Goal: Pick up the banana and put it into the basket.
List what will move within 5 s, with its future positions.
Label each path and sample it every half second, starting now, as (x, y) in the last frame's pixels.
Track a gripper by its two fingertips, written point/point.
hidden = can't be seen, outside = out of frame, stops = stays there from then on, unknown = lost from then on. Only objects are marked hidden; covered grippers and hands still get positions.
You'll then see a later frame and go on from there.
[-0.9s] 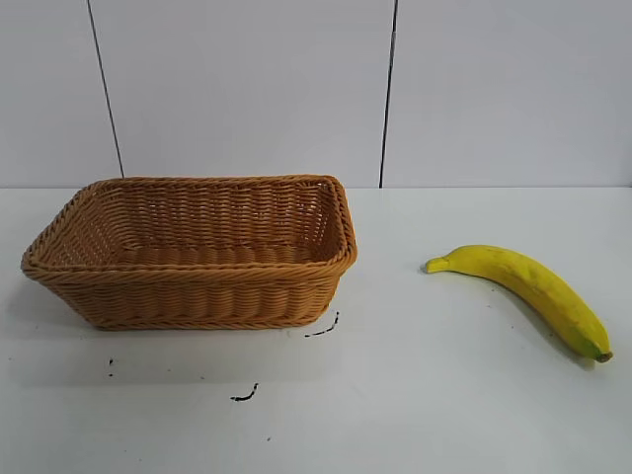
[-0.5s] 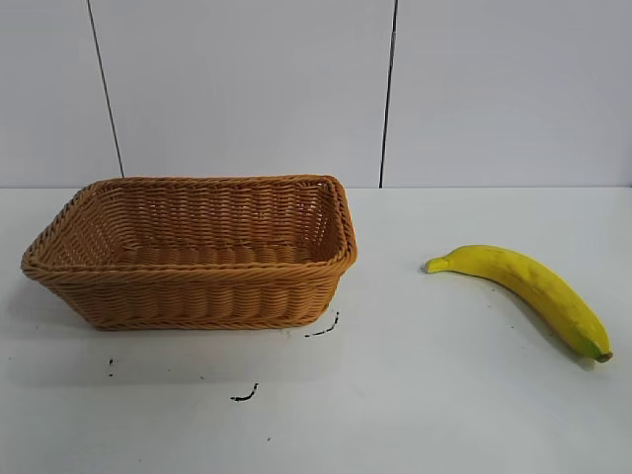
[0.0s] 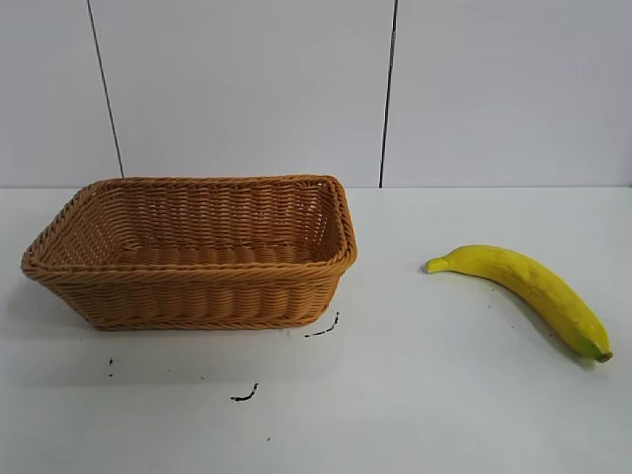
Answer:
yellow banana: (533, 289) (533, 289) (533, 289) (533, 289) (533, 289) (533, 289) (533, 289) (533, 289) (533, 278) (541, 207) (515, 139)
black robot gripper: outside outside (590, 172)/(630, 158) (550, 203)/(611, 189) (505, 257)/(575, 242) (491, 285)/(558, 271) (489, 287)/(555, 272) (492, 292)/(551, 277) (508, 283)/(546, 266) (520, 213)/(559, 197) (494, 148)/(535, 131)

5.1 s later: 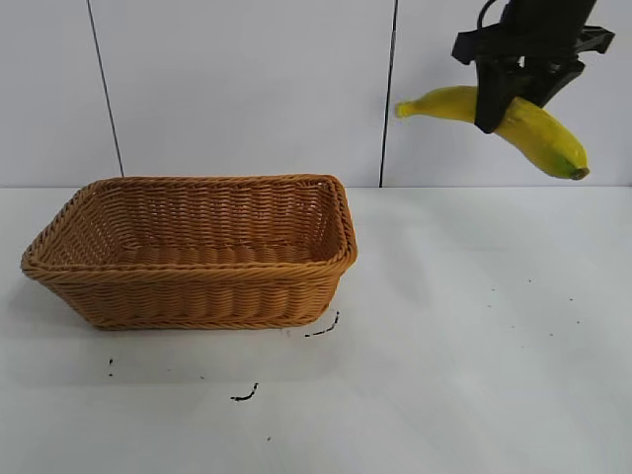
yellow banana: (507, 122) (347, 95) (270, 142) (197, 189) (220, 227) (226, 250) stops
black robot gripper: (486, 132)/(527, 116) (331, 105)/(370, 84) (254, 154)/(284, 138) (182, 203)/(204, 192) (197, 223)/(216, 208) (192, 195)/(233, 171) (255, 137)/(329, 118) (404, 97)/(480, 97) (495, 103)/(575, 109) (568, 163)/(630, 170) outside

